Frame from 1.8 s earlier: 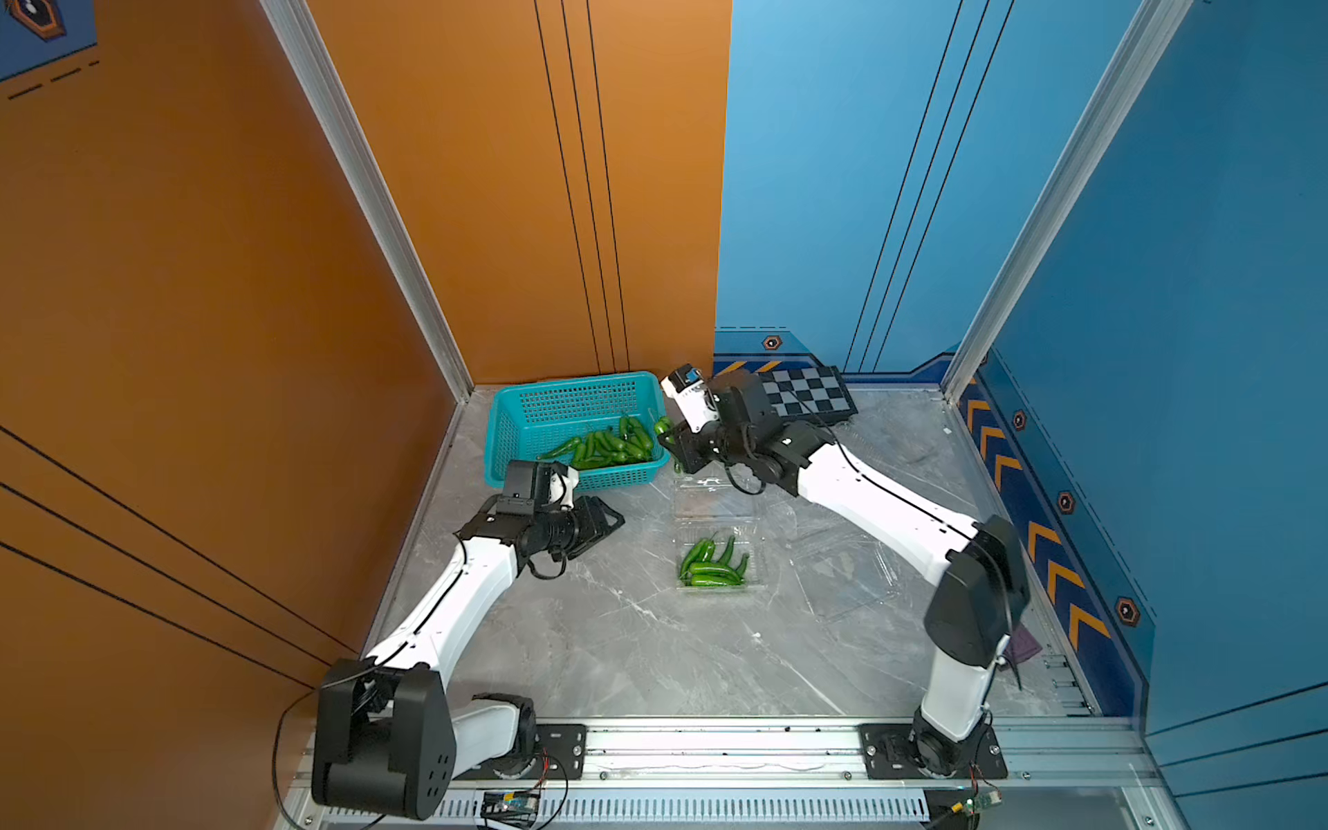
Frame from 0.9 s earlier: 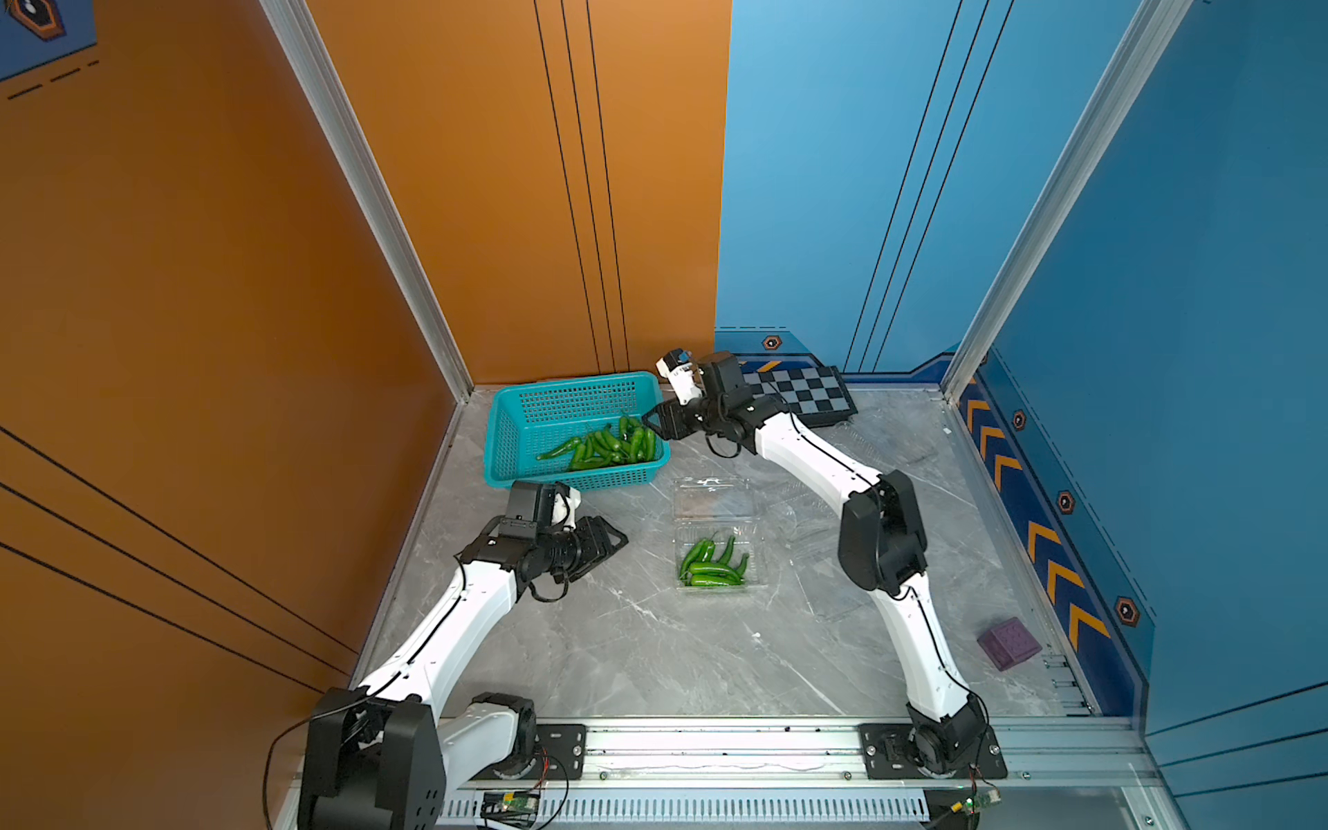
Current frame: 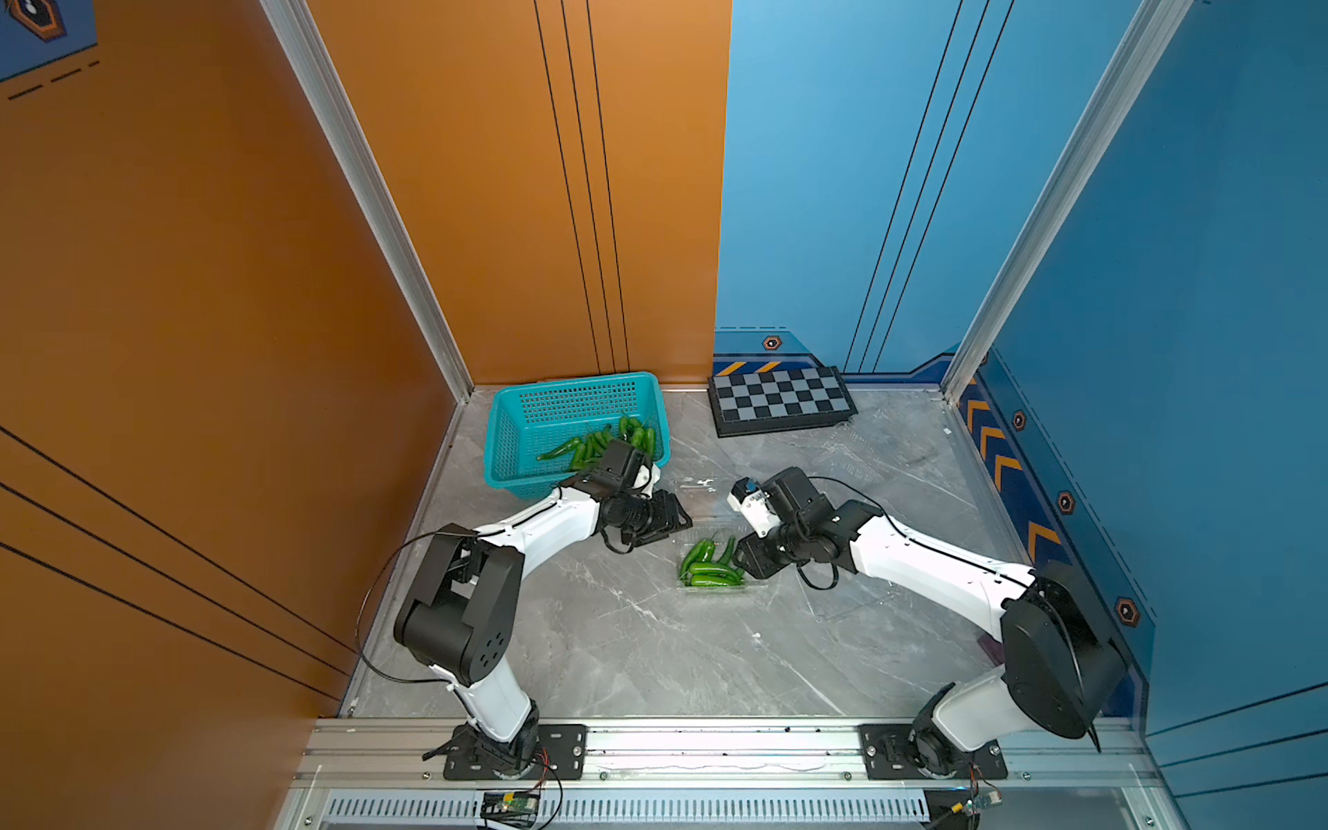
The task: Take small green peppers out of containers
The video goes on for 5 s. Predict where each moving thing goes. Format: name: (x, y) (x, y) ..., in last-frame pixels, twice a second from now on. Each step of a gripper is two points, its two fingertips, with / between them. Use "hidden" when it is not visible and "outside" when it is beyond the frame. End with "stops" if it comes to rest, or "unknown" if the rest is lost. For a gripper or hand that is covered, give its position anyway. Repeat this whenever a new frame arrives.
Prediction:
small green pepper: (726, 552) hidden hidden (717, 551) (714, 542) (705, 503) (659, 432) (621, 412) (624, 427) stops
small green pepper: (712, 569) (712, 569) (710, 568) (705, 564) (705, 555) (697, 520) (652, 452) (613, 426) (605, 438) stops
robot's left gripper: (670, 533)/(691, 524) (671, 535)/(692, 526) (671, 536)/(692, 527) (665, 536)/(685, 527) (649, 518)/(669, 508) (621, 514)/(639, 502) (611, 524)/(629, 511) (612, 553)/(630, 539) (634, 547)/(654, 536) (693, 533)/(715, 532) (694, 547)/(716, 549)
robot's right gripper: (734, 561)/(749, 552) (720, 577)/(734, 564) (714, 574)/(728, 562) (720, 568)/(725, 564) (726, 560)/(731, 556) (724, 526)/(729, 523) (669, 446)/(674, 443) (621, 423)/(637, 414) (655, 442)/(676, 431) (745, 525)/(769, 518) (757, 544)/(779, 541)

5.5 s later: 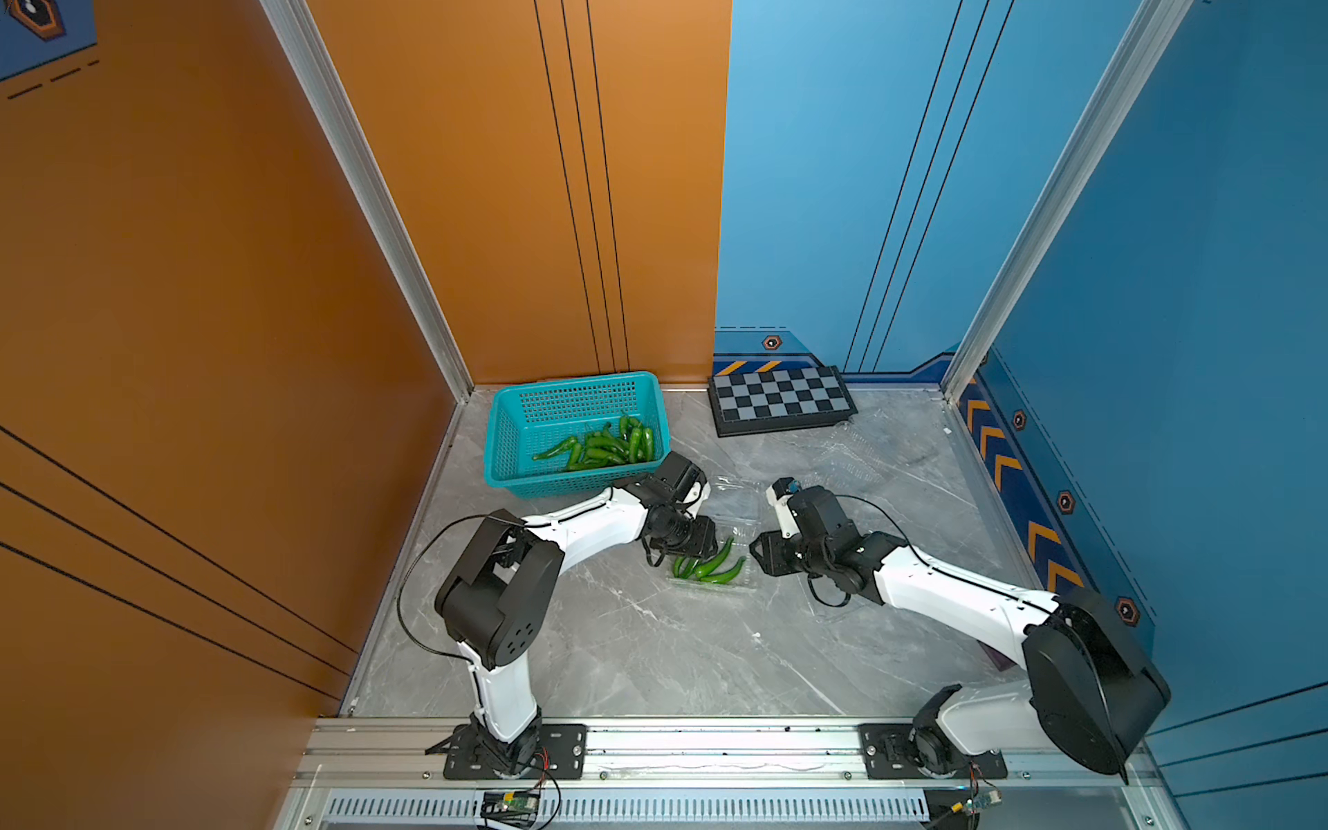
small green pepper: (683, 556) (683, 556) (681, 550) (681, 550) (681, 548) (682, 546) (683, 544) (681, 542) (683, 538) (641, 502) (596, 464)
small green pepper: (697, 556) (697, 556) (693, 550) (693, 550) (692, 548) (690, 546) (689, 544) (691, 546) (697, 538) (653, 501) (605, 462)
robot's left gripper: (695, 548)/(716, 552) (697, 549)/(718, 553) (693, 543)/(714, 547) (693, 540)/(710, 542) (692, 540)/(706, 542) (696, 539)/(704, 540) (692, 522)/(700, 523) (691, 519)/(699, 519) (693, 515)/(700, 516) (671, 501)/(679, 501) (614, 430)/(622, 429)

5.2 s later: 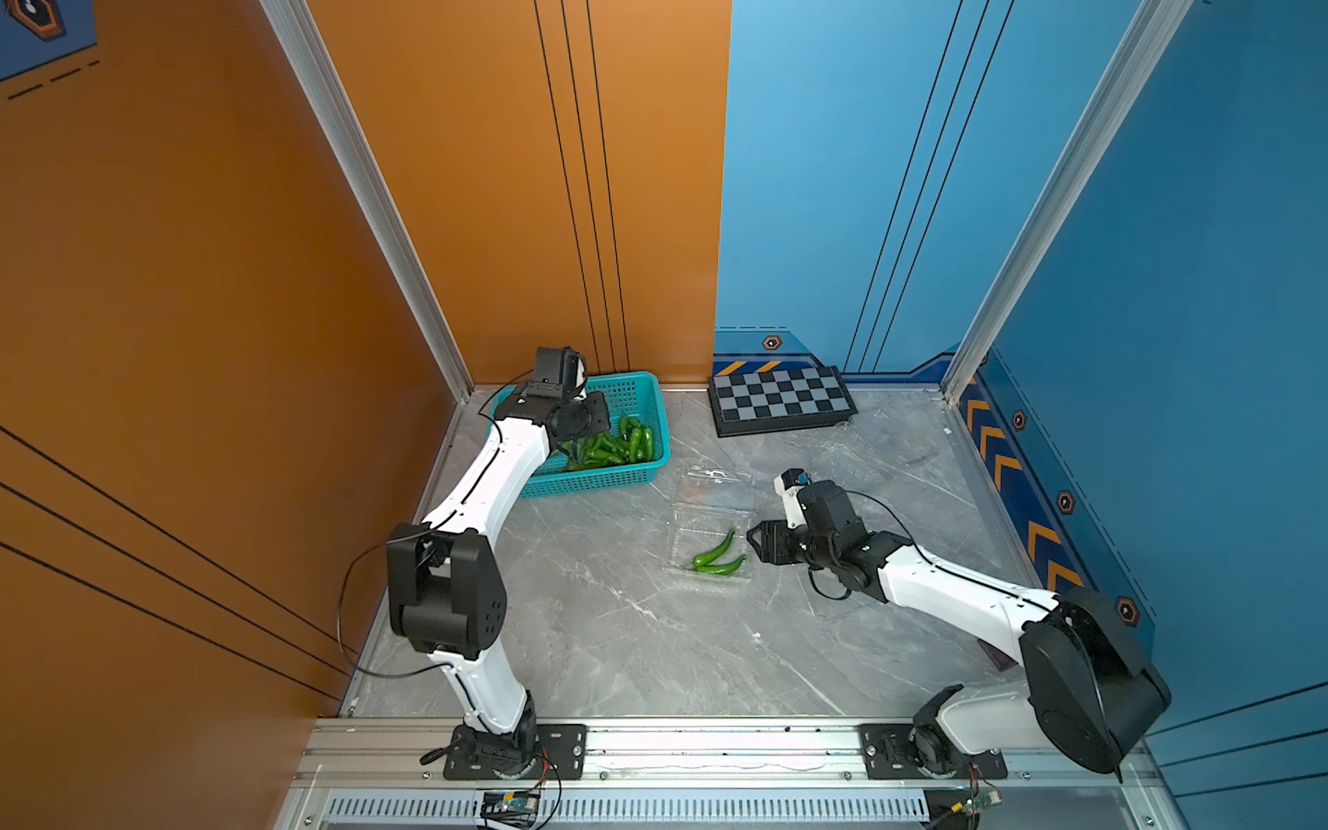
small green pepper: (575, 446) (552, 448) (546, 425) stops
small green pepper: (583, 444) (575, 444) (552, 438) stops
small green pepper: (720, 569) (720, 569) (720, 569) (720, 569) (720, 569) (719, 568) (717, 565) (715, 563) (708, 552) (699, 536) (690, 519)
robot's left gripper: (595, 417)/(602, 416) (580, 421)/(606, 416) (686, 504)/(712, 513) (699, 556)/(723, 570) (700, 542)/(723, 557) (697, 543)/(718, 557) (697, 547)/(716, 559) (703, 552)/(709, 556) (699, 545)/(706, 549) (704, 526)/(711, 530) (690, 507)/(697, 510)

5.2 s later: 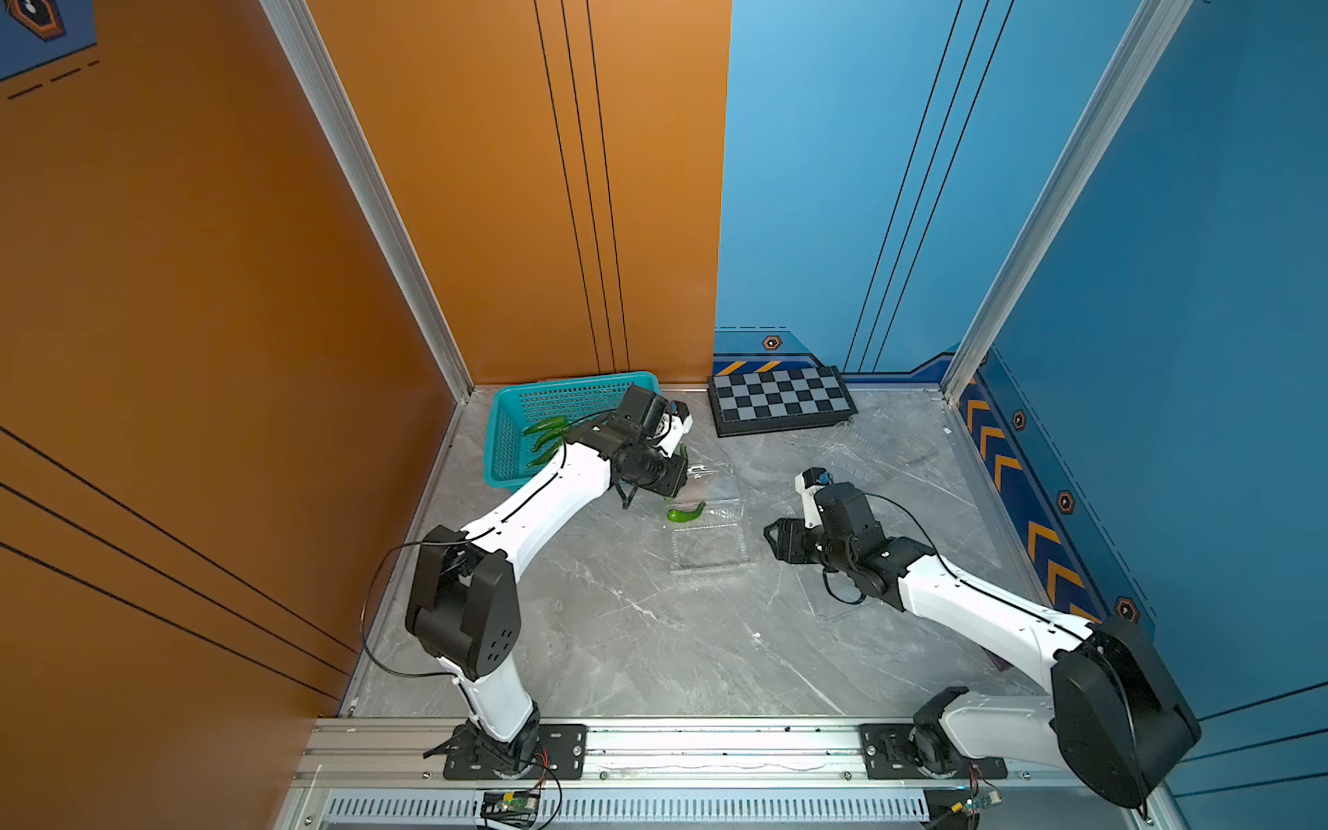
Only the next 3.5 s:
small green pepper: hidden (587, 365) (564, 417) (559, 448) stops
small green pepper: (687, 513) (621, 424) (600, 427) stops
robot's left gripper: (677, 479)/(684, 481) (602, 392)/(610, 392) (575, 402)/(582, 401) (560, 420)/(585, 417) (558, 442)/(588, 440) (533, 489)/(573, 489) (521, 509)/(569, 508) (515, 508)/(566, 503)
robot's right gripper: (766, 532)/(791, 532) (765, 533)/(791, 533) (765, 534)/(791, 535) (765, 535)/(792, 536) (807, 500)/(843, 500) (846, 489)/(904, 489) (869, 502)/(927, 507) (864, 508)/(918, 514)

